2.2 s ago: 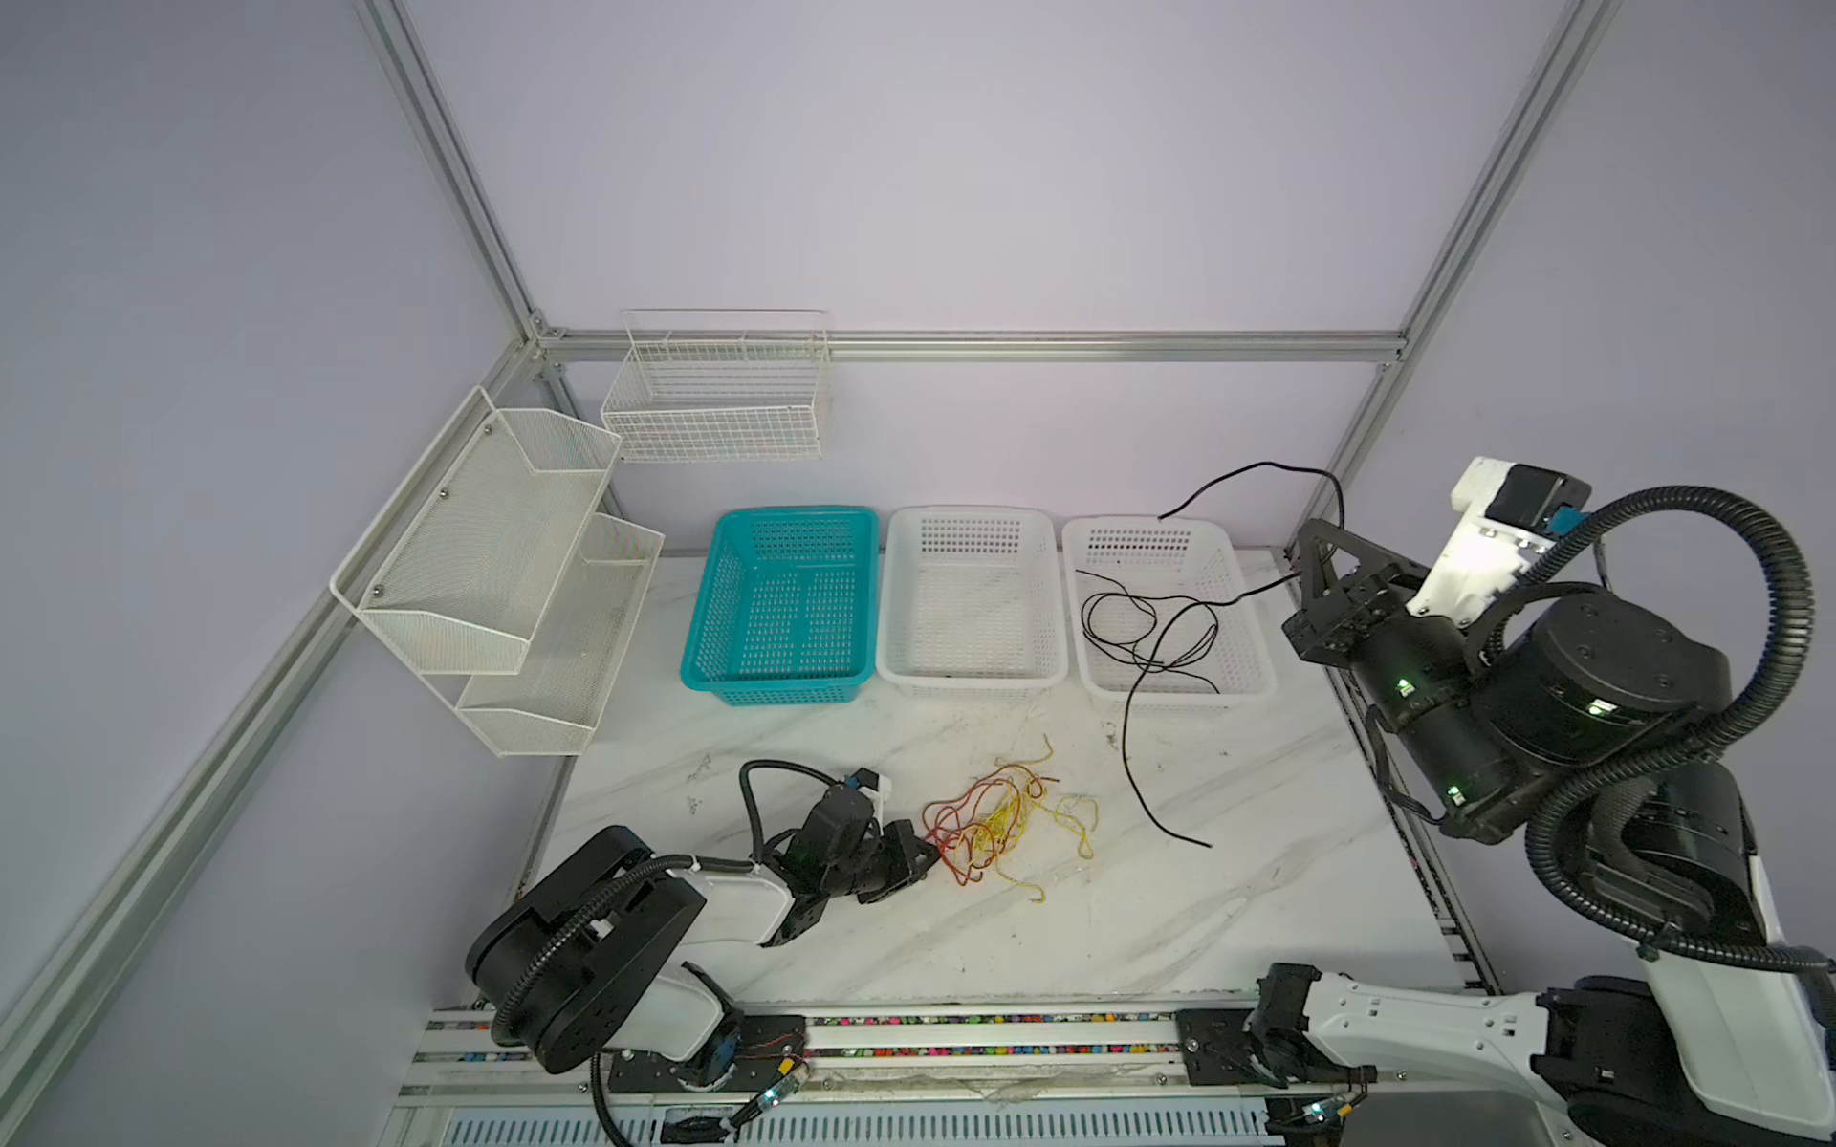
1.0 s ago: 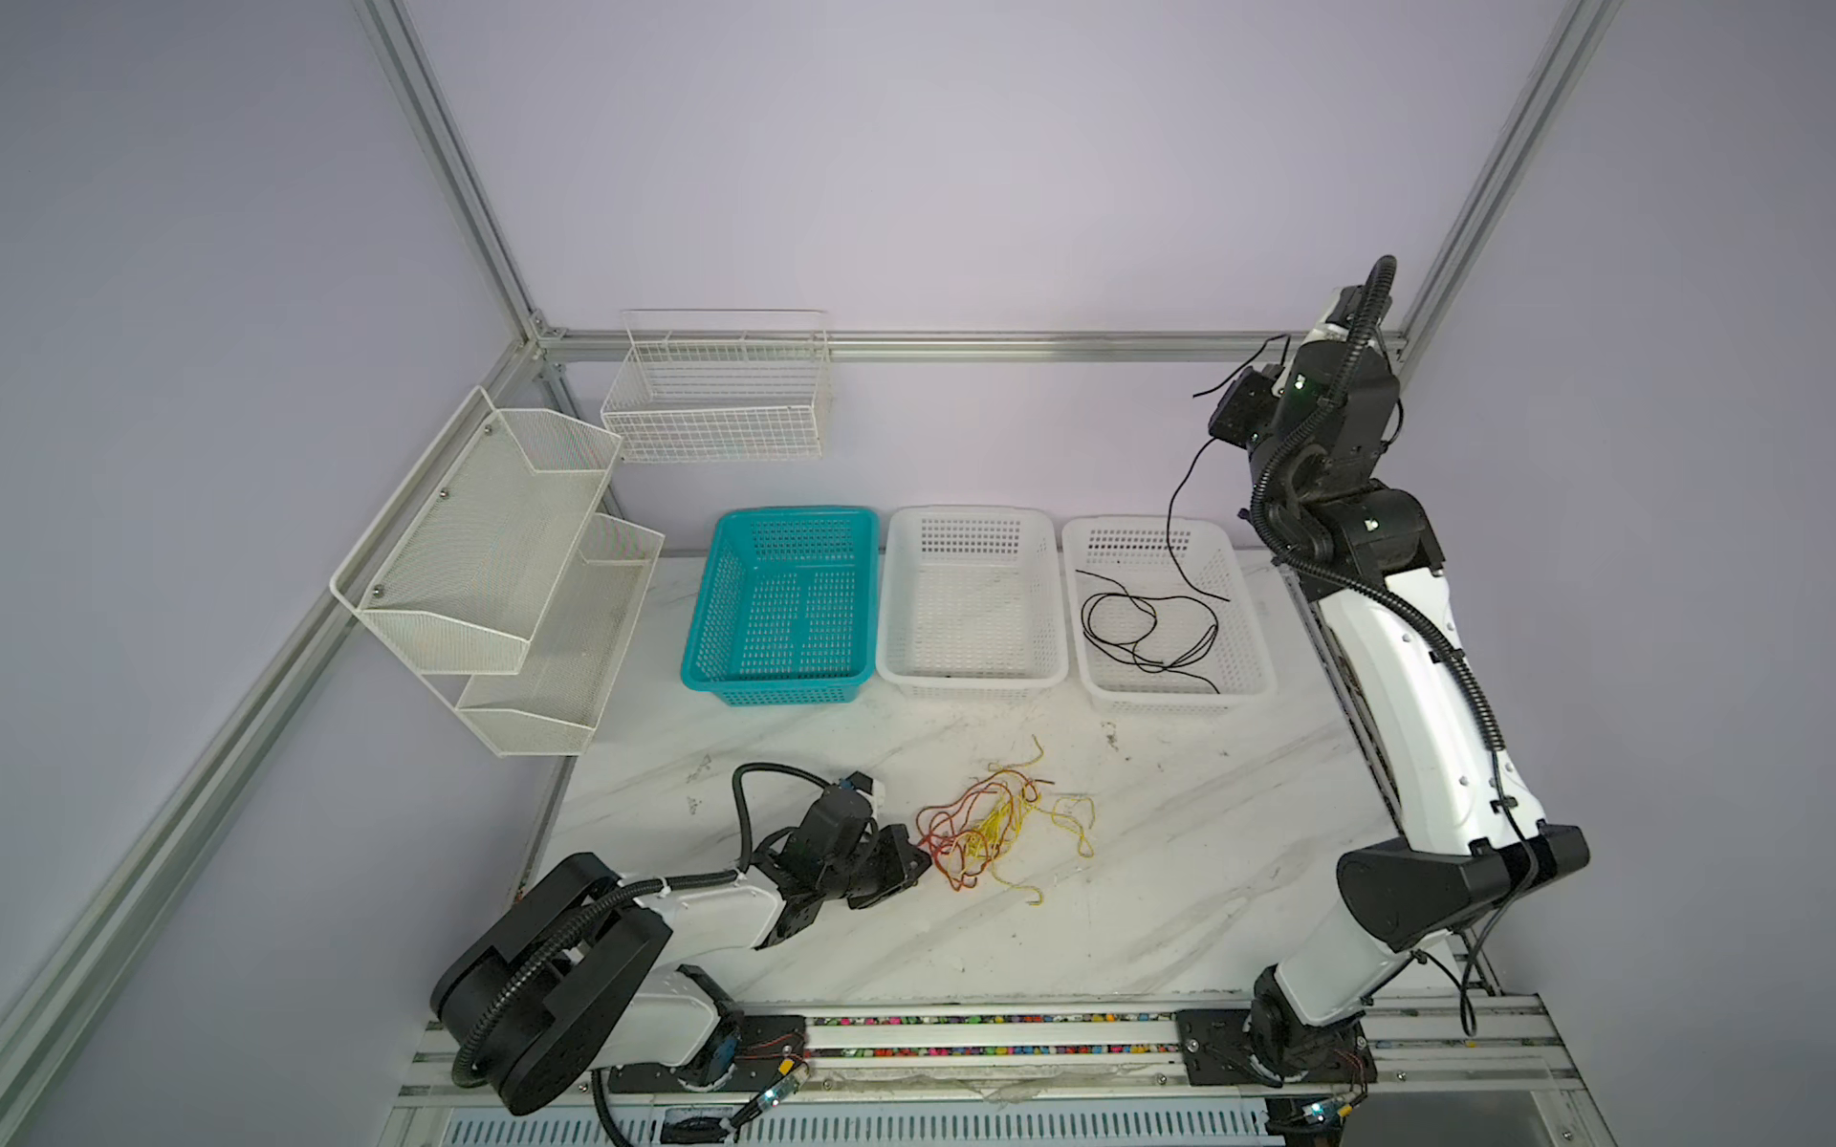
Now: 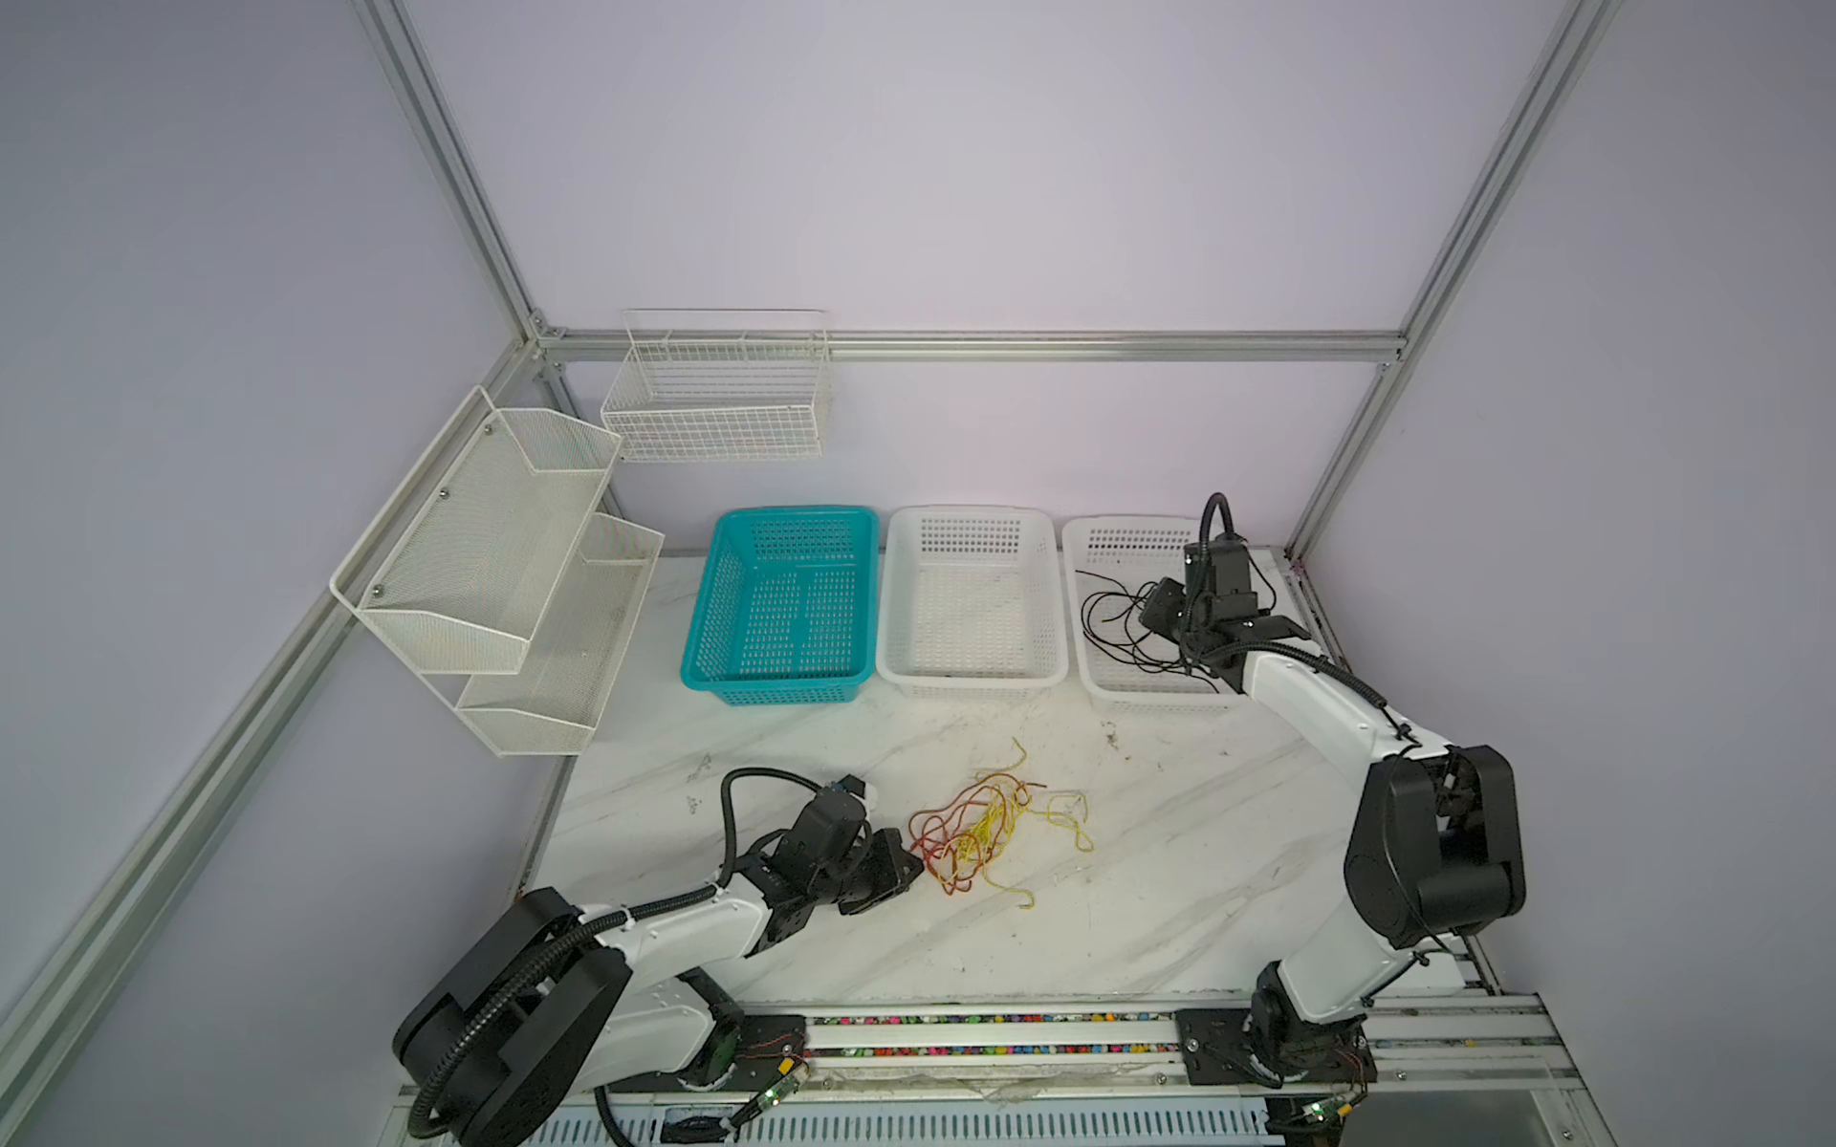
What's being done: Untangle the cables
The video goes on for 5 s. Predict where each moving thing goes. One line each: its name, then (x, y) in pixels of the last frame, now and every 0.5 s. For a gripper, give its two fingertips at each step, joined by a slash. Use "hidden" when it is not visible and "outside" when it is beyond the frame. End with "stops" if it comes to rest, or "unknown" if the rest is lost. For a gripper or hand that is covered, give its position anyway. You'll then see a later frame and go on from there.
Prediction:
red cable: (958, 832) (953, 834) (950, 834) (945, 837) (942, 833) (943, 825) (934, 816) (916, 804) (974, 823) (1017, 843) (994, 843)
yellow cable: (1041, 820) (1039, 818) (1038, 817) (1028, 817) (1023, 807) (1035, 796) (1066, 778) (1128, 754) (1134, 759) (1118, 755) (1088, 745)
yellow cable: (995, 794) (993, 794) (993, 794) (990, 794) (992, 786) (1002, 774) (1017, 767) (1074, 749) (1090, 762) (1068, 759) (1029, 753)
knotted yellow cable: (984, 843) (979, 846) (978, 846) (973, 846) (970, 842) (978, 831) (984, 826) (1068, 795) (1085, 810) (1079, 809) (1038, 797)
robot's left gripper: (919, 868)/(921, 867) (918, 869)/(919, 868) (917, 868)/(918, 867) (909, 866)/(910, 865) (903, 869)/(905, 869) (900, 867)/(902, 866) (878, 857)/(880, 856) (830, 826)/(832, 826) (813, 822)/(827, 814) (836, 773)/(894, 763) (938, 752)/(993, 790)
robot's right gripper: (1159, 602)/(1169, 607) (1163, 599)/(1192, 616) (1064, 748)/(1098, 754) (1047, 833)/(1084, 834) (1052, 840)/(1073, 840) (1069, 821)/(1072, 821) (1102, 799)/(1105, 799) (1188, 765)/(1191, 765) (1199, 773)/(1202, 773) (1146, 764)/(1150, 764) (1113, 748)/(1116, 748)

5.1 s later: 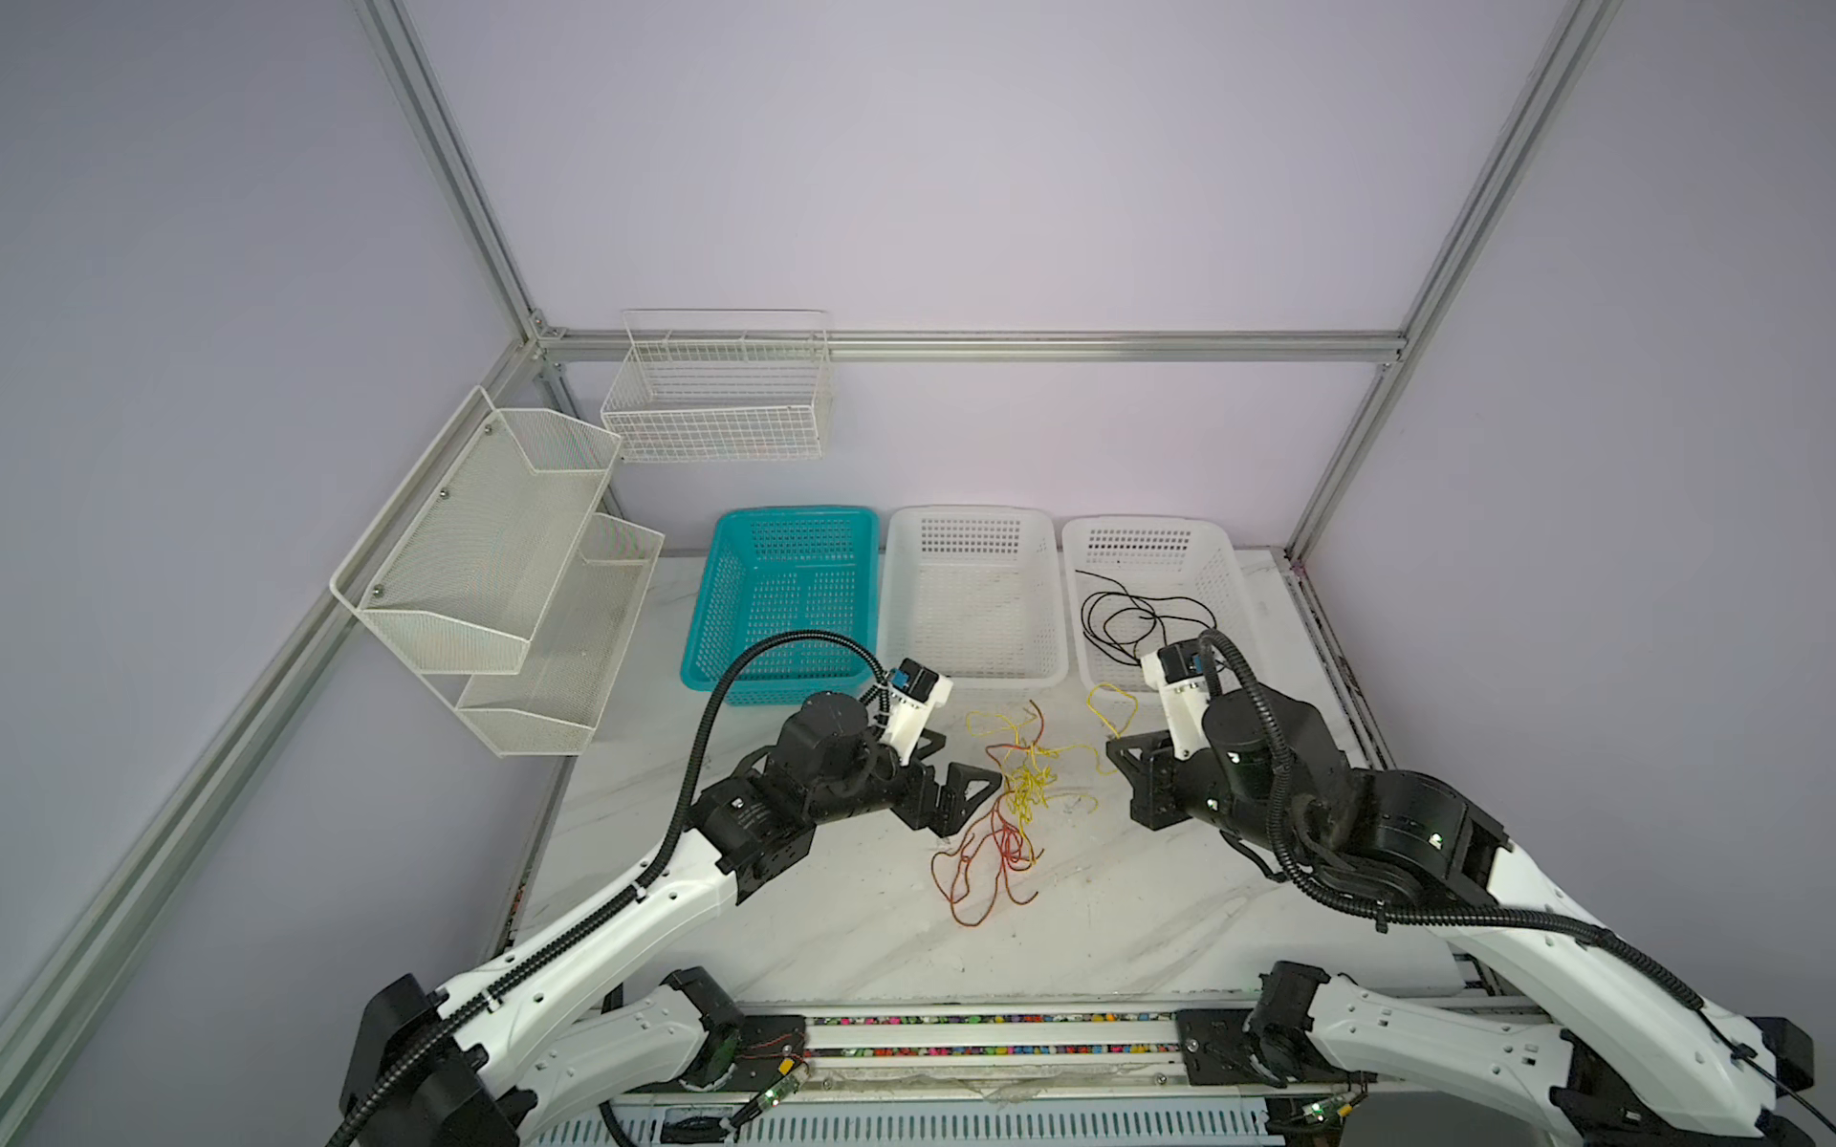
red cable: (990, 843) (982, 848) (974, 844) (947, 855) (894, 857) (854, 838) (857, 867) (862, 891) stops
yellow cable: (1082, 743) (1069, 738) (1065, 732) (1061, 738) (1056, 755) (1081, 737) (1119, 703) (1147, 682) (1151, 692) (1140, 687) (1132, 664)
yellow cable: (1021, 751) (1006, 746) (994, 738) (977, 733) (945, 754) (929, 747) (974, 747) (1013, 743) (1043, 736) (1053, 716) (1041, 681)
knotted yellow cable: (1030, 794) (1017, 794) (1003, 787) (976, 782) (910, 780) (871, 768) (913, 790) (945, 806) (970, 805) (996, 801) (999, 804)
robot's left gripper: (946, 742)/(999, 781) (964, 739)/(1002, 767) (971, 737)/(984, 747) (956, 742)/(958, 743) (882, 751)/(884, 752) (820, 737)/(822, 738) (845, 754)/(848, 755) (847, 767)/(850, 768) (849, 770)/(893, 776) (898, 730)/(949, 751) (986, 730)/(1023, 761)
robot's right gripper: (1109, 748)/(1112, 747) (1101, 750)/(1103, 749) (1098, 749)/(1100, 748) (1101, 757)/(1103, 756) (1111, 765)/(1114, 765) (1138, 753)/(1141, 754) (1176, 729)/(1179, 730) (1232, 687)/(1235, 688) (1221, 695)/(1224, 696) (1190, 683)/(1193, 684) (1176, 654)/(1179, 654)

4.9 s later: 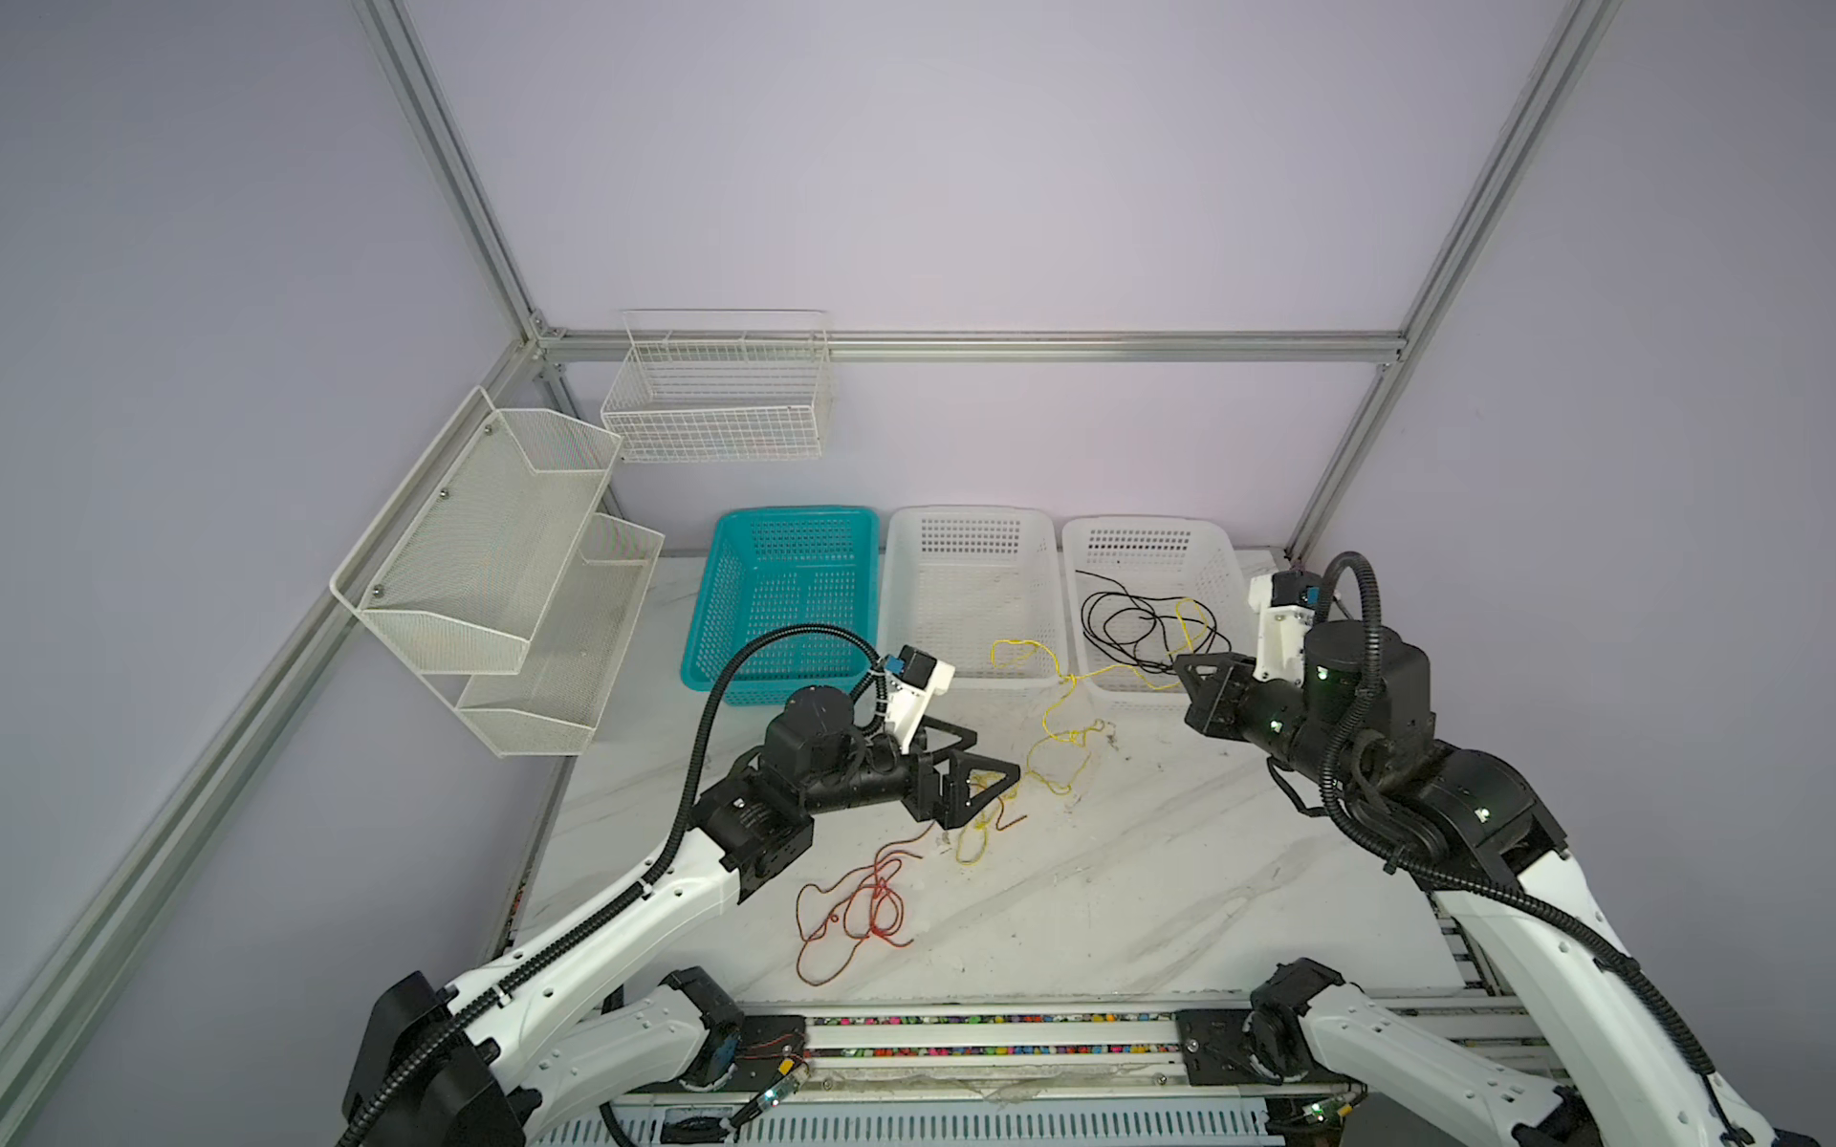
yellow cable: (1136, 668) (1122, 651) (1119, 648) (1116, 648) (1133, 625) (1130, 625) (1119, 631) (1116, 631) (1119, 637) (1119, 665) (1083, 644)
yellow cable: (1044, 688) (1033, 660) (1030, 654) (1027, 654) (1044, 639) (1036, 637) (1027, 645) (1027, 645) (1036, 642) (1027, 646) (1001, 693)
knotted yellow cable: (1001, 803) (993, 806) (993, 806) (1000, 806) (1013, 814) (1018, 809) (1015, 809) (1015, 803) (1021, 786) (1054, 778) (1070, 807)
robot's left gripper: (976, 738)/(1016, 772) (1027, 724)/(1057, 737) (1042, 718)/(1065, 724) (1049, 709)/(1074, 713) (1053, 703)/(1077, 714) (1063, 710)/(1086, 729) (1066, 718)/(1095, 733) (1075, 705)/(1093, 714) (1077, 703)/(1083, 706) (1068, 690)/(1070, 690) (1021, 753)/(1022, 754)
robot's right gripper: (1178, 661)/(1181, 662) (1169, 647)/(1171, 647) (1165, 645)/(1168, 645) (1160, 647)/(1162, 648) (1180, 633)/(1182, 634) (1177, 632)/(1179, 632) (1164, 636)/(1167, 637) (1161, 641)/(1163, 642) (1161, 645)/(1162, 646) (1159, 653)/(1162, 654) (1125, 639)/(1127, 640)

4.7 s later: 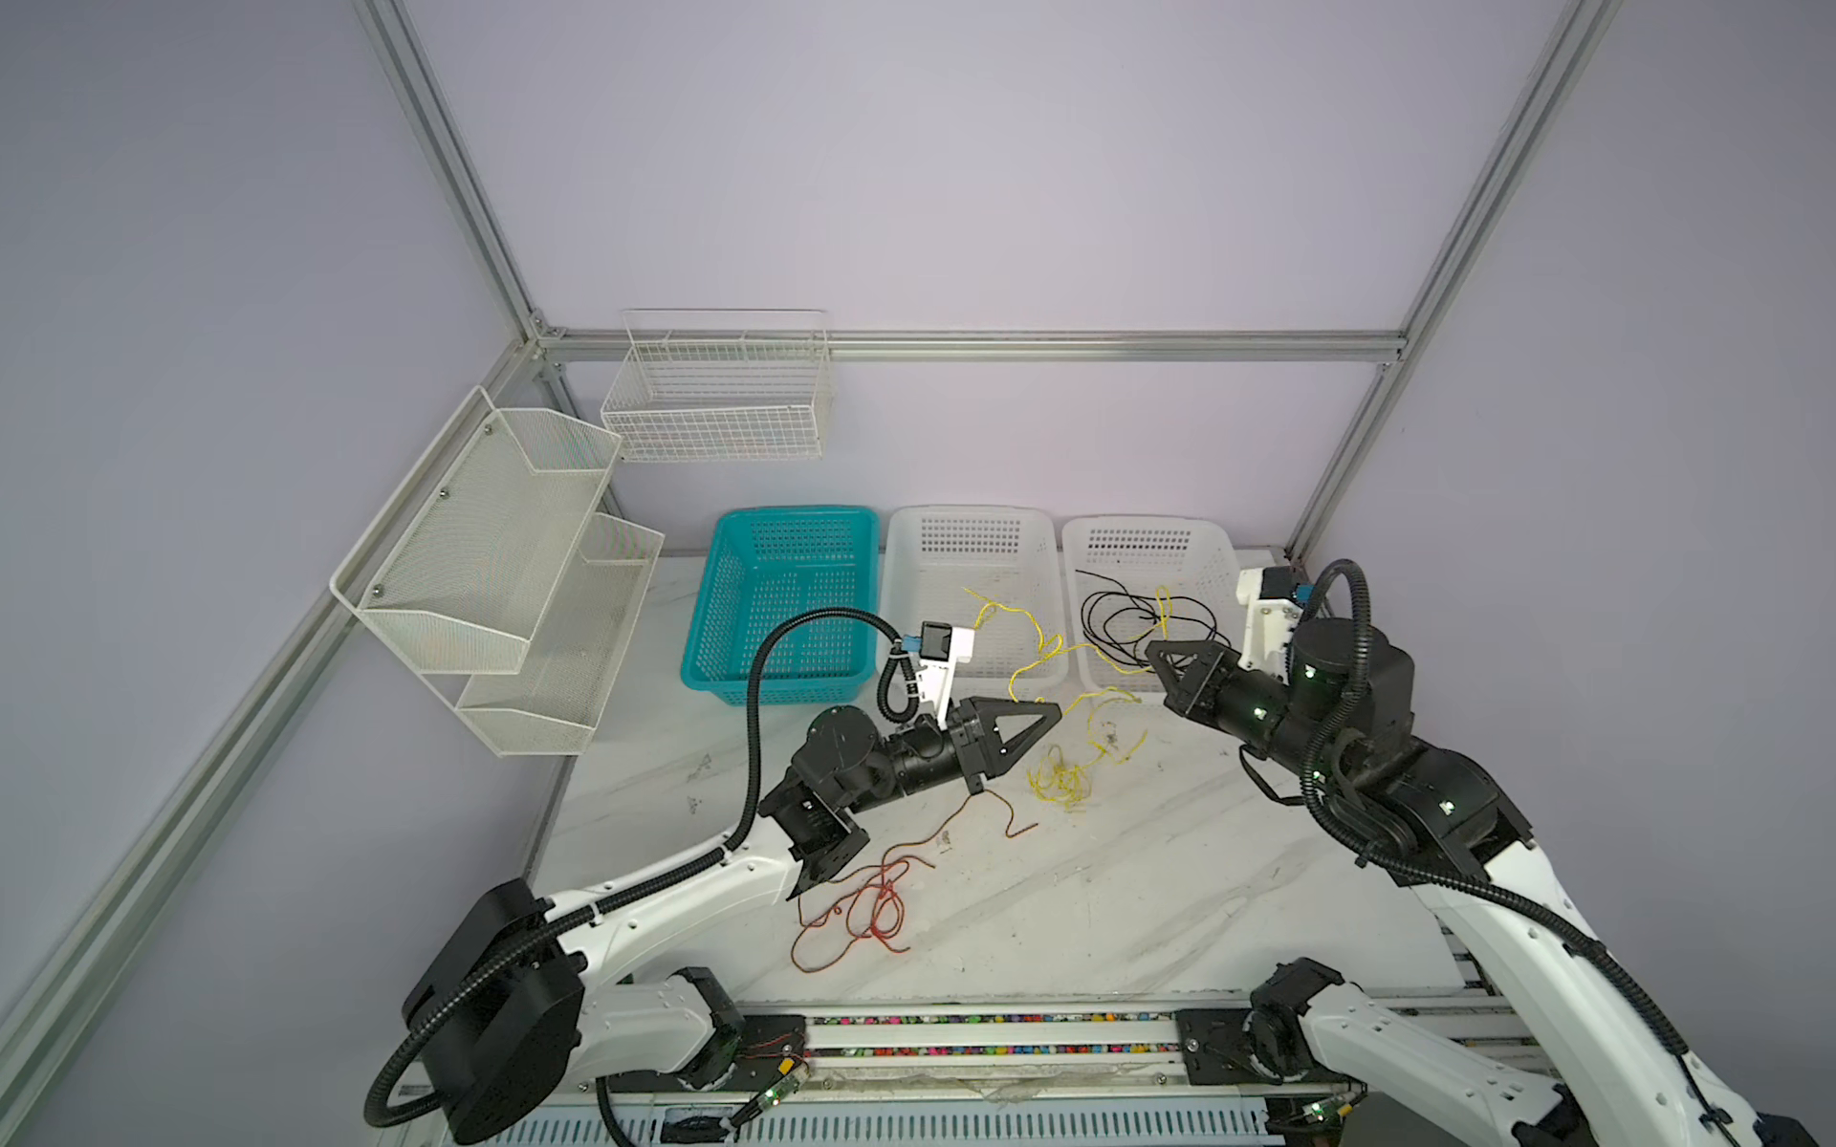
yellow cable: (1119, 677) (1063, 628) (1015, 603) (979, 612) (972, 643) stops
yellow cable: (1024, 648) (989, 713) (968, 737) (954, 721) (942, 704) (924, 668) (924, 660) (918, 661) (914, 678) (910, 697) (884, 705)
knotted yellow cable: (1067, 774) (1053, 816) (1000, 816) (980, 806) (973, 799) (964, 786) (971, 776) (977, 767) (984, 754) (995, 751) (987, 766)
robot's left gripper: (1057, 712)/(1057, 713) (1003, 763)/(1004, 764) (964, 764)/(966, 765) (949, 758)/(951, 759) (945, 750)/(947, 751) (923, 704)/(924, 705) (919, 690)/(920, 690) (913, 690)/(915, 690) (907, 714)/(909, 715) (904, 750)/(906, 751) (864, 743)/(867, 744)
robot's right gripper: (1151, 647)/(1153, 648) (1118, 634)/(1121, 635) (1089, 600)/(1092, 601) (1031, 593)/(1033, 594) (1010, 593)/(1041, 601) (1055, 707)/(1080, 703) (974, 776)/(993, 758) (966, 752)/(969, 749) (988, 747)/(990, 746) stops

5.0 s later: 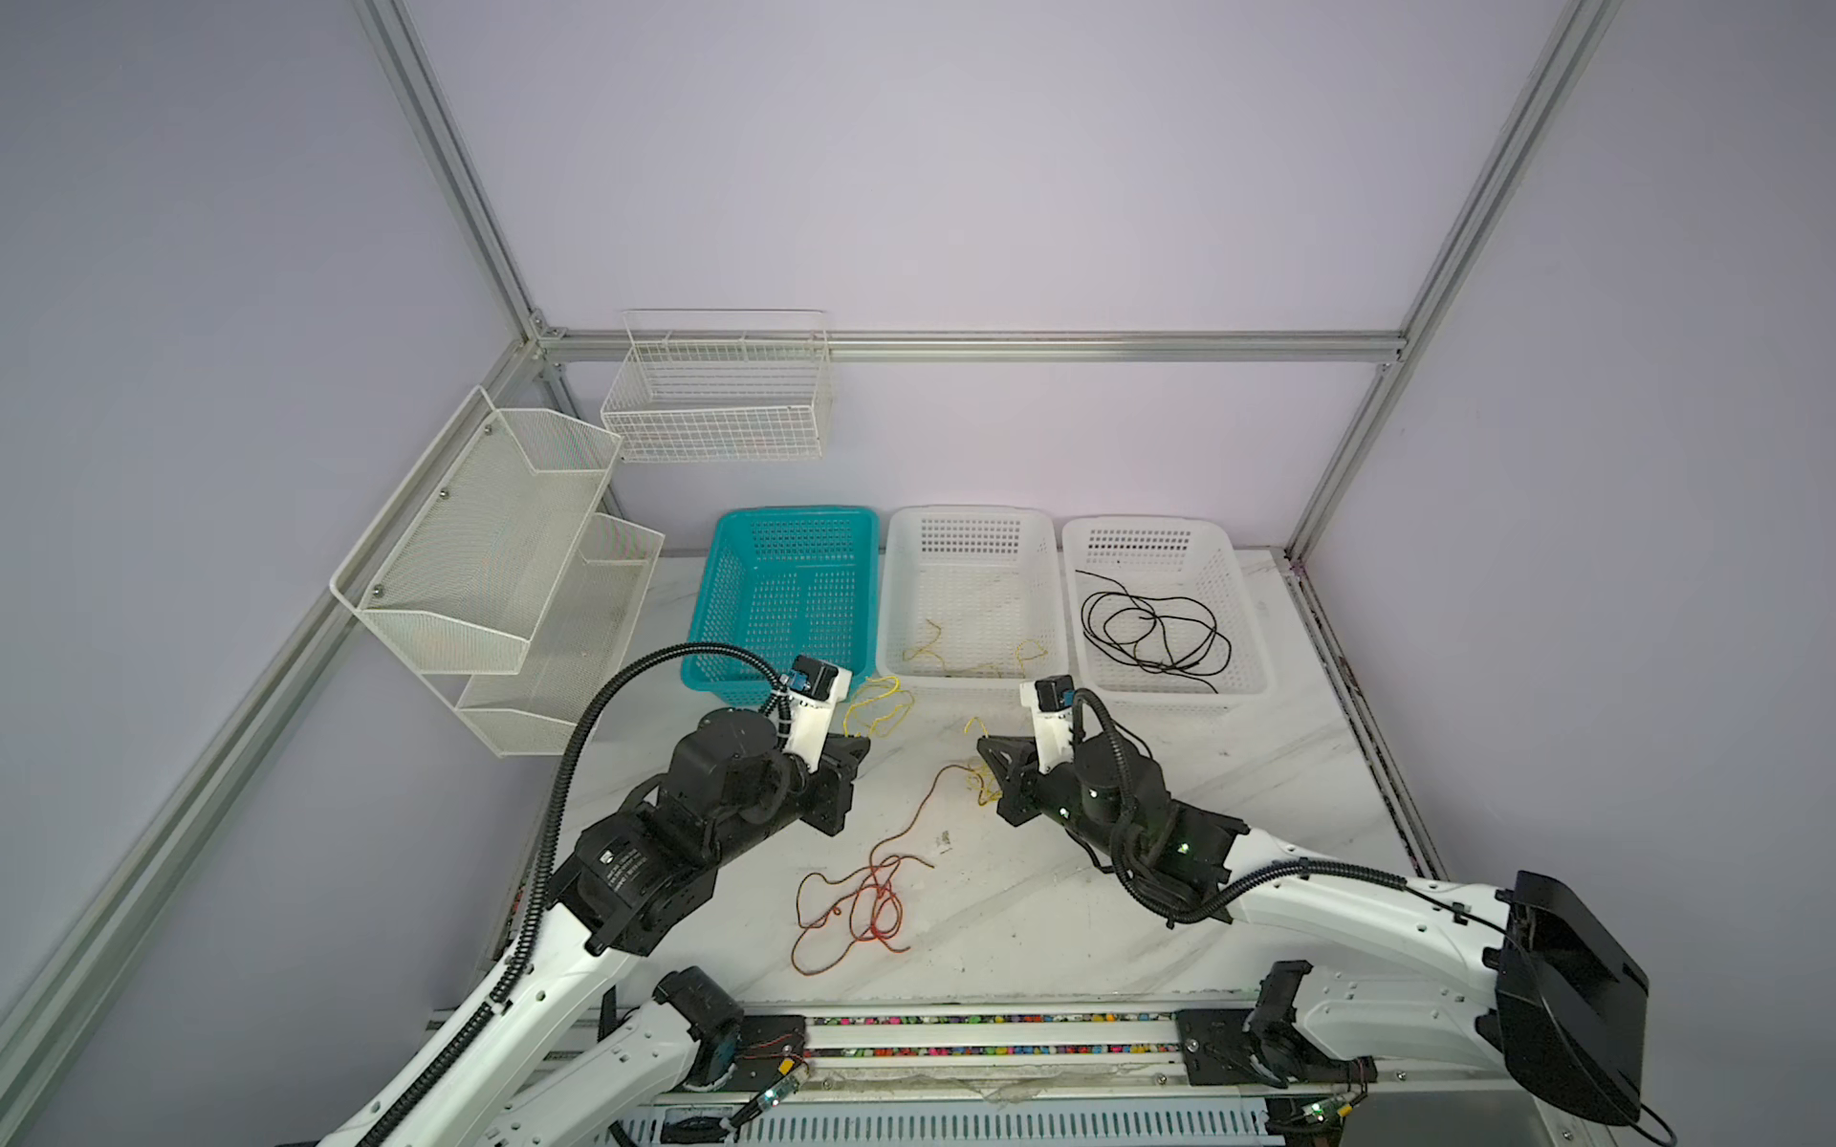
yellow cable: (884, 705) (935, 634) (955, 644) (974, 655) stops
knotted yellow cable: (987, 766) (1015, 760) (1034, 757) (1052, 755) (1058, 738) (1011, 767) (993, 783) (1016, 773) (1040, 761) (1087, 751) (1124, 743)
robot's left gripper: (864, 743)/(867, 744) (921, 663)/(924, 664) (959, 618)/(967, 621) (945, 603)/(994, 615) (923, 707)/(967, 746) (952, 765)/(982, 843) (970, 775)/(992, 838) (977, 798)/(983, 813) (966, 824)/(967, 827) (946, 826)/(947, 829) (959, 812)/(960, 815)
robot's right gripper: (979, 744)/(982, 743) (1024, 740)/(1026, 739) (1069, 744)/(1071, 743) (1076, 744)/(1078, 742) (1083, 697)/(1083, 697) (1030, 720)/(1031, 720) (1014, 734)/(1014, 734) (1021, 731)/(1020, 731) (1081, 693)/(1081, 694) (1249, 620)/(1251, 621) (1410, 621)/(1413, 623)

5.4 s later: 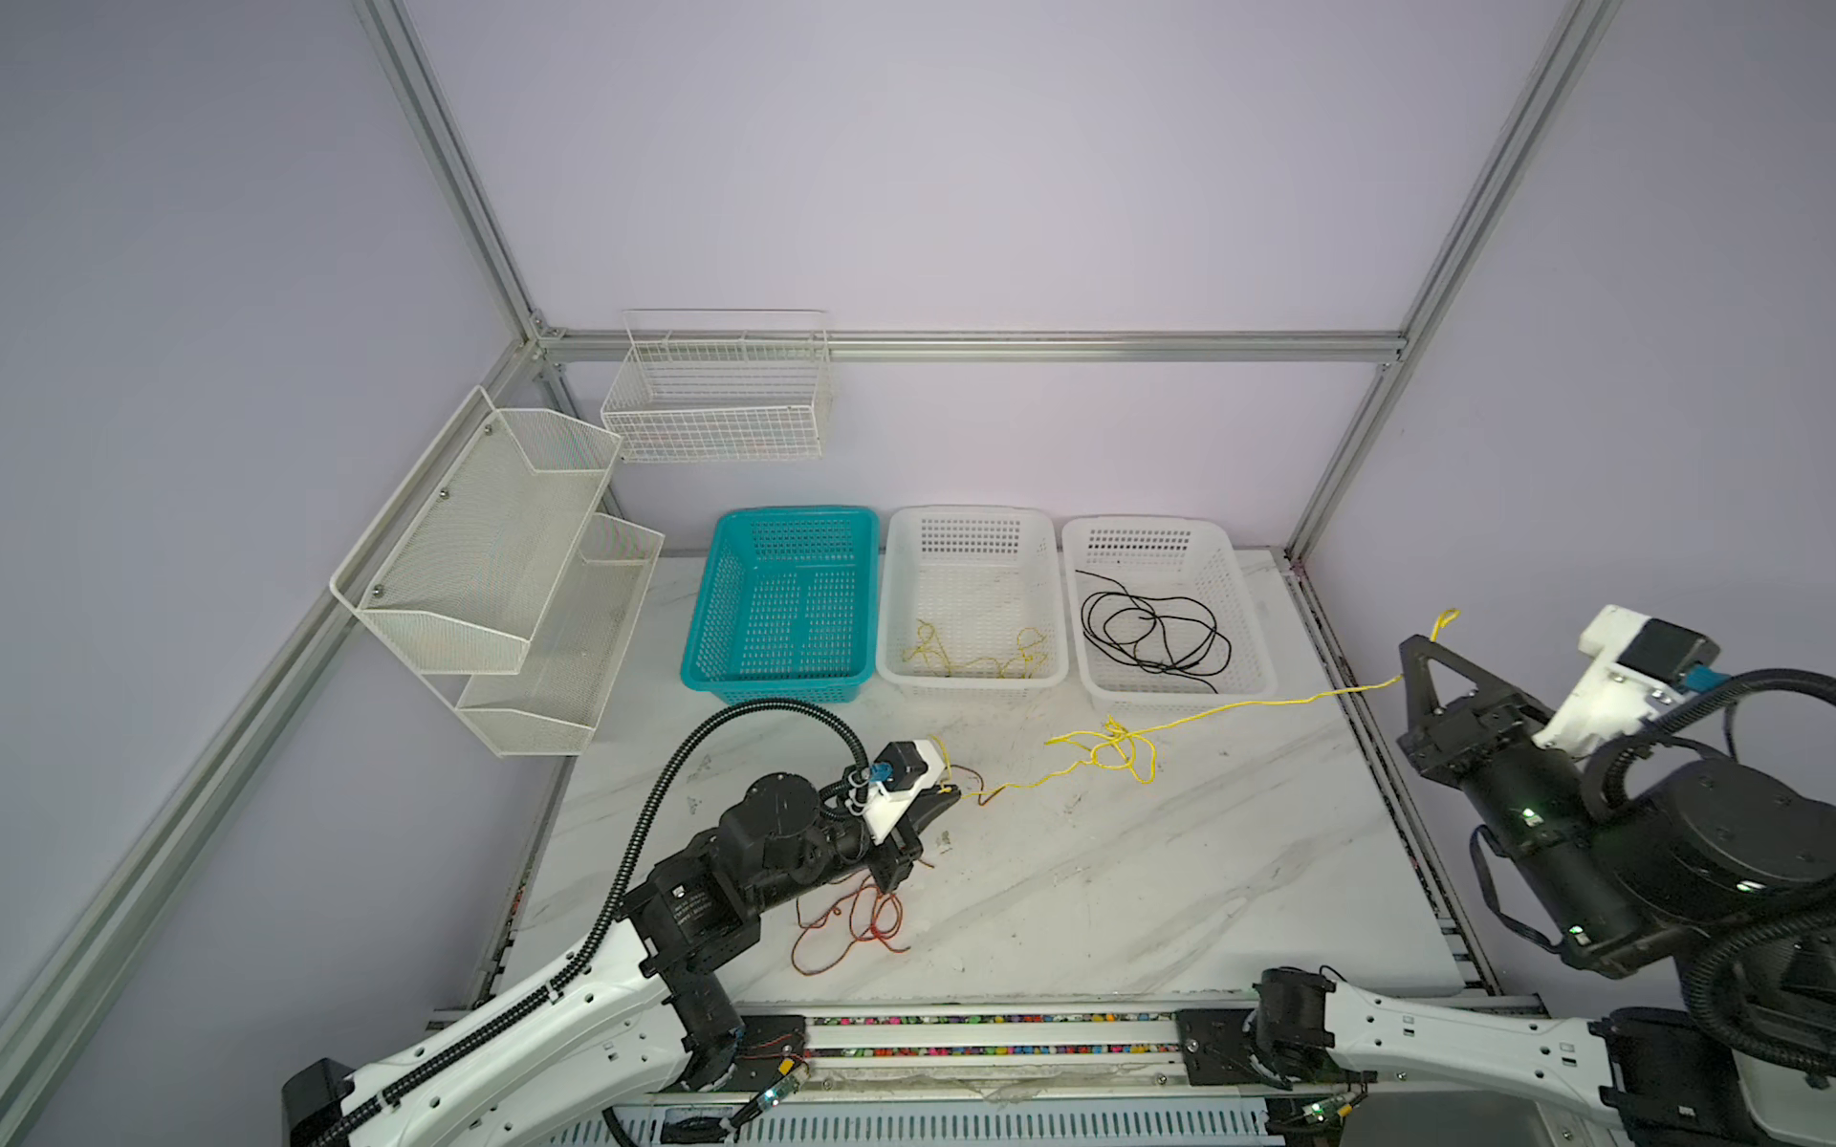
knotted yellow cable: (1136, 740) (1070, 796) (1057, 793) (1025, 751) (979, 685) (951, 665) (934, 667) stops
robot's left gripper: (954, 790)/(956, 793) (967, 852)/(968, 854) (957, 841)/(959, 844) (917, 826)/(919, 828) (853, 775)/(855, 777) stops
robot's right gripper: (1398, 639)/(1401, 641) (1060, 703)/(1063, 703) (1117, 673)/(1119, 674) (1130, 628)/(1132, 629) (1067, 525)/(1070, 526) (1010, 497)/(1012, 498) (988, 536)/(991, 537) (984, 536)/(986, 537) (980, 540)/(992, 544) (977, 520)/(1004, 530) (1042, 497)/(1104, 514)

